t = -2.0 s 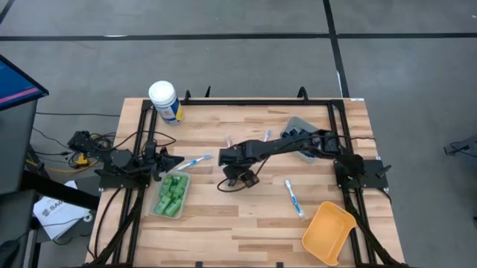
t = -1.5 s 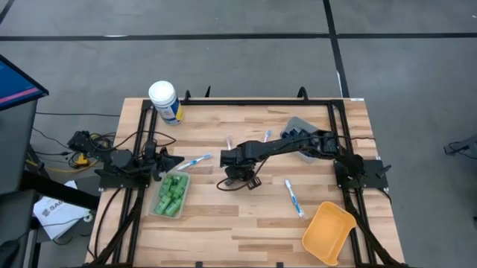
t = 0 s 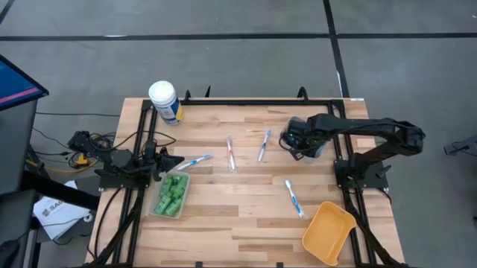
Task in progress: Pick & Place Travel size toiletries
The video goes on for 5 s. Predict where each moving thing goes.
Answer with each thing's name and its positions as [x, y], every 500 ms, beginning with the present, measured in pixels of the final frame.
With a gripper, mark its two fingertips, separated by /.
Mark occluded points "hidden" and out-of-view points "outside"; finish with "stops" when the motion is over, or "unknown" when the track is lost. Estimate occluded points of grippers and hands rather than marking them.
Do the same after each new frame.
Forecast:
light blue toothbrush: [295, 199] [295, 199] [295, 199] [295, 199] [295, 199] [298, 198] [304, 197] [312, 202] [329, 226] hidden hidden
robot's right gripper: [306, 150]/[310, 147] [307, 154]/[314, 148] [294, 146]/[304, 140] [284, 185]/[294, 177] [285, 191]/[294, 183] [286, 190]/[291, 187] [279, 181]/[281, 179] [308, 183]/[310, 182] [325, 208]/[328, 208] [323, 213]/[326, 213] [323, 215]/[327, 214]

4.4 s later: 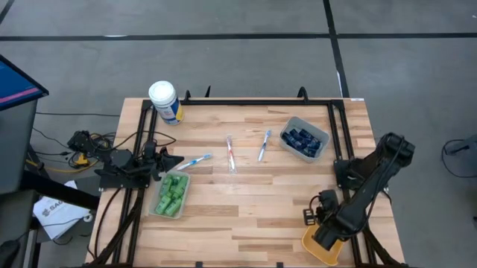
light blue toothbrush: [195, 162] [195, 162] [195, 162] [195, 162] [195, 162] [195, 162] [195, 162] [195, 162] [195, 162] [195, 160] [200, 151]
robot's left gripper: [184, 159]/[184, 159] [183, 158]/[183, 159] [183, 158]/[183, 158] [173, 144]/[173, 144] [169, 131]/[167, 138] [193, 133]/[198, 142] [203, 141]/[207, 150] [207, 143]/[211, 153] [205, 151]/[209, 160] [205, 156]/[206, 158] [214, 146]/[215, 147]
robot's right gripper: [323, 213]/[326, 212] [323, 215]/[327, 214] [321, 215]/[334, 213] [321, 209]/[336, 206] [292, 197]/[303, 188] [267, 173]/[268, 153] [257, 177]/[256, 157] [258, 177]/[256, 157] [258, 177]/[257, 157] [258, 177]/[257, 157] [254, 161]/[259, 147]

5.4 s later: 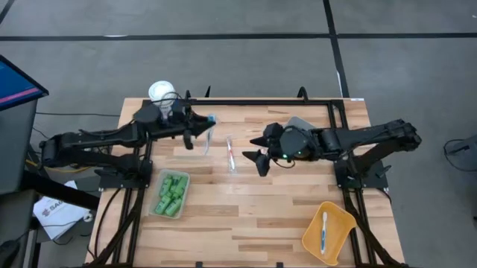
light blue toothbrush: [209, 135] [221, 132] [233, 131] [240, 131] [241, 130] [279, 134] [307, 165] [318, 206] [325, 223] [329, 226] hidden
robot's left gripper: [216, 122]/[216, 123] [219, 116]/[218, 118] [237, 115]/[237, 117] [244, 120]/[244, 123] [246, 119]/[244, 123] [242, 130]/[239, 141] [235, 132]/[234, 142] stops
robot's right gripper: [243, 152]/[250, 141] [237, 138]/[243, 128] [236, 140]/[243, 129] [237, 140]/[241, 131] [239, 135]/[239, 134] [271, 130]/[271, 129] [308, 174]/[308, 174] [319, 222]/[319, 222] [342, 235]/[343, 235] [342, 235]/[344, 234] [335, 235]/[339, 234]

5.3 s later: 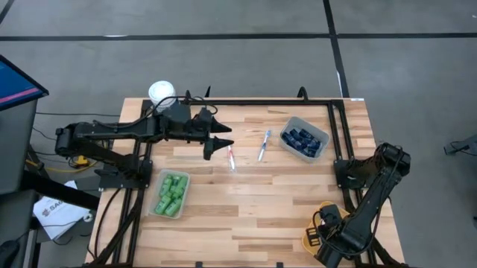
red toothbrush: [231, 154] [231, 154] [231, 154] [231, 154] [230, 154] [227, 152] [229, 140] [228, 133] [228, 130] [230, 127] [241, 123]
robot's left gripper: [232, 131]/[233, 142] [230, 132]/[238, 141] [225, 134]/[234, 141] [226, 139]/[235, 144] [226, 143]/[234, 148] [230, 148]/[232, 149] [235, 133]/[235, 133] [234, 120]/[235, 121] stops
robot's right gripper: [328, 232]/[335, 231] [325, 232]/[336, 230] [324, 232]/[334, 230] [325, 232]/[334, 230] [325, 232]/[334, 230] [315, 226]/[323, 224] [278, 193]/[286, 190] [235, 162]/[242, 153] [223, 145]/[230, 136] [225, 140]/[227, 138] [231, 131]/[232, 130]

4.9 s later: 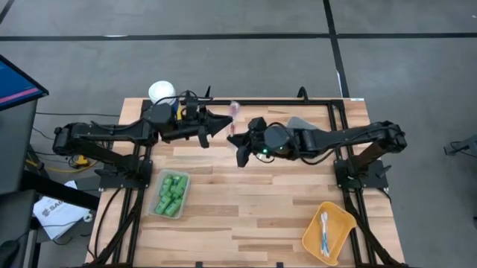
red toothbrush: [233, 125] [277, 114] [315, 175] [321, 214] [325, 225] hidden hidden hidden [327, 230] stops
robot's left gripper: [232, 119]/[232, 120] [232, 122]/[234, 130] [240, 128]/[243, 138] [251, 140]/[256, 149] [254, 143]/[259, 152] [253, 139]/[259, 149] [231, 122]/[237, 131] [199, 109]/[203, 119] [198, 115]/[202, 125] stops
robot's right gripper: [228, 136]/[229, 135] [268, 130]/[268, 130] [308, 187]/[309, 187] [321, 235]/[322, 235] [329, 242]/[331, 242] [324, 241]/[333, 239] [293, 195]/[303, 193] [259, 162]/[270, 161] [256, 156]/[266, 155] [256, 156]/[262, 156] [258, 158]/[259, 158]

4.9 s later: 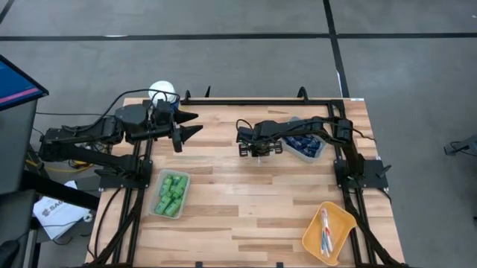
dark blue toothbrush: [261, 147] hidden [309, 194] [313, 201] [320, 214] [326, 227] hidden hidden [330, 232] stops
robot's left gripper: [198, 115]/[202, 125] [192, 112]/[195, 122] [180, 107]/[183, 116] [185, 108]/[188, 117] [186, 108]/[189, 117] [185, 106]/[189, 115] [185, 105]/[189, 115] [170, 100]/[172, 109] [156, 112]/[156, 112] [164, 134]/[164, 134] [168, 138]/[168, 138]
robot's right gripper: [259, 158]/[260, 158] [256, 157]/[257, 156] [291, 186]/[292, 186] [329, 227]/[330, 226] [325, 245]/[326, 245] [332, 243]/[334, 243] [328, 245]/[334, 244] [307, 211]/[319, 208] [297, 129]/[298, 128] [292, 122]/[292, 122] [302, 126]/[302, 126]

